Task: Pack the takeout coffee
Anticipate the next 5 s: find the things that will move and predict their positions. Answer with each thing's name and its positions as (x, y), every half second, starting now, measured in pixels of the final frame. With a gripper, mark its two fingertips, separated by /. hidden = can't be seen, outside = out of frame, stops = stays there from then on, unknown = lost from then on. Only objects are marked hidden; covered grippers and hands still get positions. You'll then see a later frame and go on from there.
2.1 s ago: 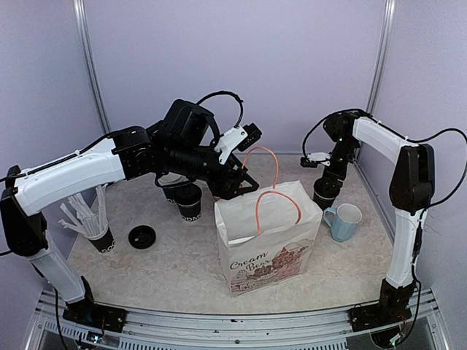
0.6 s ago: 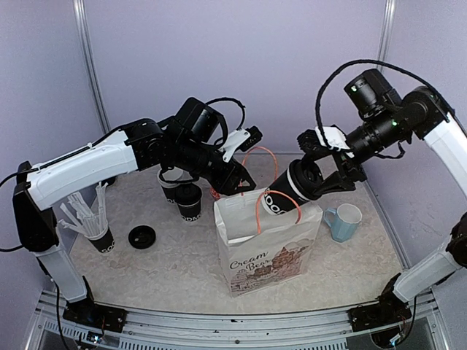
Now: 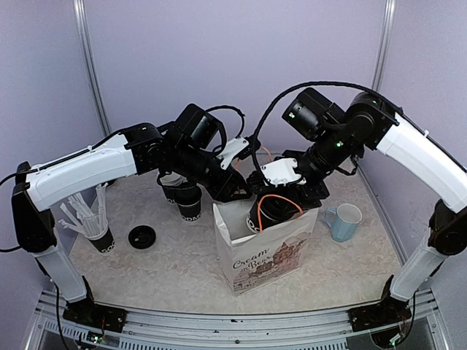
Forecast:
white paper bag with orange handles: (263, 236) (264, 237) (263, 238) (263, 238) (275, 260) (278, 267) (281, 271) (281, 273) (281, 273) (278, 268) (273, 265)
black lidded coffee cup: (271, 211) (277, 233) (281, 240) (286, 250) (286, 256) (286, 260) (286, 263) (287, 266) (287, 267) (284, 266) hidden
brown cardboard cup carrier: hidden hidden (260, 252) (261, 252) (268, 260) (271, 264) (273, 268) (274, 270) (274, 271) (270, 269) (264, 268)
robot's left gripper: (244, 189)/(251, 196) (247, 195)/(247, 195) (258, 181)/(265, 191) (235, 159)/(245, 171) (230, 173)/(239, 182) (239, 201)/(246, 210) (241, 212)/(248, 219) (244, 217)/(250, 224) (244, 221)/(250, 227) stops
robot's right gripper: (284, 214)/(274, 187) (291, 236)/(279, 207) (296, 241)/(285, 213) (308, 253)/(296, 224) (312, 265)/(297, 239) (310, 265)/(296, 238) (308, 266)/(295, 242) (307, 268)/(294, 245) (305, 269)/(293, 247) (299, 268)/(286, 246) (292, 266)/(279, 243)

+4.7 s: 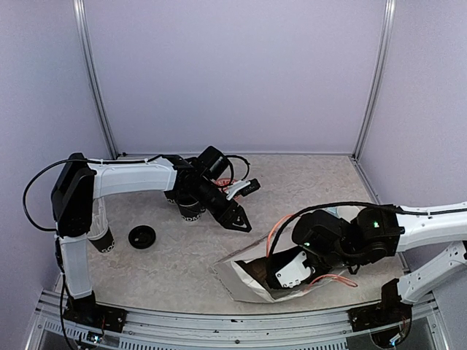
white paper bag with orange handles: (276, 266) (271, 264) (264, 264) (265, 263) (268, 263) (271, 255) (270, 251) (269, 249) (267, 246) (265, 238) (265, 231)
black lidded coffee cup: (282, 265) hidden hidden hidden hidden (283, 261) (282, 257) (282, 254) (281, 252) (279, 249) hidden
robot's left gripper: (243, 224)/(250, 230) (239, 218)/(245, 224) (235, 208)/(241, 214) (234, 208)/(241, 213) (218, 179)/(226, 186) (223, 173)/(228, 181) (220, 166)/(226, 172) (233, 175)/(234, 182) (252, 176)/(252, 176) (254, 161)/(254, 161) (263, 158)/(265, 159)
robot's right gripper: (297, 267)/(284, 244) (291, 267)/(276, 245) (291, 275)/(277, 254) (291, 276)/(279, 255) (292, 274)/(277, 249) (292, 268)/(276, 239) (293, 266)/(280, 243) (292, 265)/(280, 243) (286, 257)/(273, 232) (274, 229)/(263, 199) (269, 200)/(262, 167)

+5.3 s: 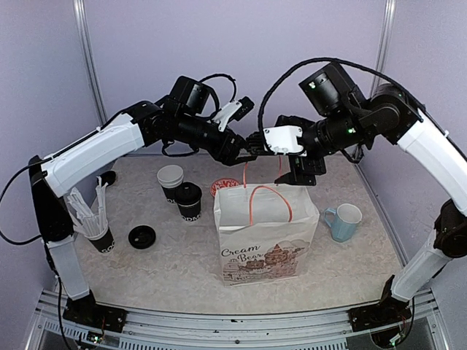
black lidded coffee cup: (189, 201) (189, 201) (189, 201) (189, 201) (190, 202) (193, 212) (192, 236) (191, 252) (190, 254) (188, 253) (185, 212)
robot's left gripper: (244, 147)/(256, 157) (179, 148)/(200, 155) (176, 174)/(197, 179) (176, 183)/(198, 189) (180, 189)/(200, 194) (184, 194)/(203, 201) (184, 223)/(203, 236) (182, 234)/(203, 251) (178, 238)/(198, 253) (178, 239)/(197, 253) (169, 200)/(192, 209)
robot's right gripper: (277, 181)/(272, 141) (308, 156)/(311, 120) (316, 171)/(318, 140) (315, 172)/(317, 141) (314, 174)/(316, 143) (314, 176)/(316, 145) (314, 178)/(316, 147) (314, 178)/(315, 148) (313, 181)/(314, 151) (308, 168)/(305, 138) (281, 186)/(276, 163)

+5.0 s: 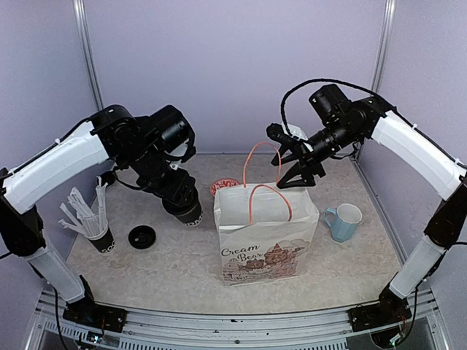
white paper bag with orange handles: (264, 230) (265, 228) (268, 222) (269, 222) (268, 226) (266, 239) (266, 249) (266, 259) (265, 262) (265, 253) (264, 246)
black lidded coffee cup: hidden hidden (280, 233) (283, 231) (284, 235) (286, 248) (287, 253) (288, 258) (289, 259) (289, 255) (288, 252)
black lidded coffee cup: (185, 207) (195, 164) (241, 184) (257, 206) (249, 228) (239, 239) hidden hidden hidden hidden hidden
robot's left gripper: (167, 194)/(191, 203) (157, 132)/(179, 131) (214, 174)/(236, 184) (248, 190)/(271, 206) (235, 213)/(256, 233) (220, 225)/(242, 245) (218, 249)/(236, 275) (228, 247)/(243, 275) (235, 241)/(248, 270) (233, 224)/(250, 249) (235, 225)/(254, 248)
robot's right gripper: (279, 185)/(274, 164) (271, 177)/(270, 173) (274, 172)/(274, 172) (274, 175)/(274, 175) (279, 177)/(279, 177) (289, 195)/(284, 183) (280, 183)/(279, 172) (271, 209)/(271, 200) (268, 216)/(268, 207) (301, 191)/(294, 177) (297, 219)/(282, 203)

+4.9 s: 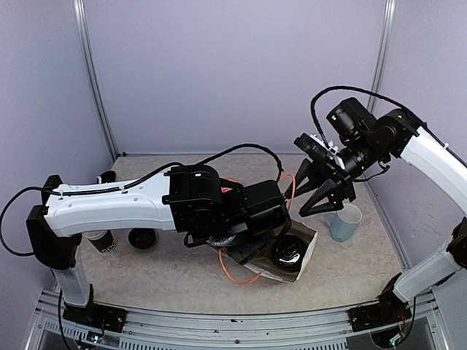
white paper bag with orange handles: (264, 246) (265, 245) (265, 243) (268, 241) (263, 251) (257, 261) (255, 263) (255, 264) (255, 263) (256, 269) (255, 272)
black lidded coffee cup: (288, 252) (288, 252) (288, 252) (288, 252) (286, 255) (285, 258) (282, 265) (278, 267) (276, 268) (281, 266) (281, 269)
robot's left gripper: (236, 223)/(255, 246) (234, 224)/(254, 247) (223, 226)/(242, 250) (224, 222)/(238, 252) (242, 247)/(244, 279) (241, 241)/(243, 273) (240, 245)/(238, 275) (238, 245)/(234, 274) (239, 242)/(235, 270) (237, 241)/(234, 268) (236, 245)/(233, 272)
robot's right gripper: (300, 214)/(287, 197) (293, 215)/(280, 204) (286, 208)/(286, 207) (282, 200)/(282, 200) (281, 197)/(281, 197) (289, 205)/(276, 193) (292, 192)/(289, 186) (276, 210)/(277, 206) (262, 227)/(264, 223) (255, 235)/(255, 231) (254, 241)/(253, 237)

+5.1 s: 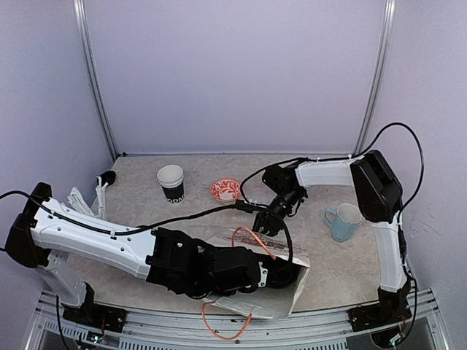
white paper bag with orange handles: (254, 273) (250, 284) (256, 272) (268, 254) (266, 248) (255, 240) (253, 239) (253, 239) (255, 240) (258, 231) (260, 223)
black lidded coffee cup: (280, 270) (279, 280) (283, 278) (289, 266) (288, 261) hidden hidden hidden hidden hidden hidden
robot's left gripper: (235, 248)/(232, 275) (232, 262)/(230, 291) (234, 263)/(235, 291) (249, 258)/(254, 284) (247, 247)/(256, 279) (241, 211)/(256, 246) (249, 185)/(265, 217) (246, 135)/(269, 165) (204, 112)/(239, 132) (169, 108)/(200, 113) (137, 142)/(159, 143)
robot's right gripper: (253, 243)/(252, 240) (248, 262)/(246, 258) (260, 228)/(261, 221) (276, 217)/(275, 207) (280, 214)/(279, 204) (282, 204)/(281, 194) (286, 182)/(287, 171) (289, 177)/(283, 162) (259, 191)/(254, 180) (256, 175)/(256, 175) (265, 165)/(265, 165)

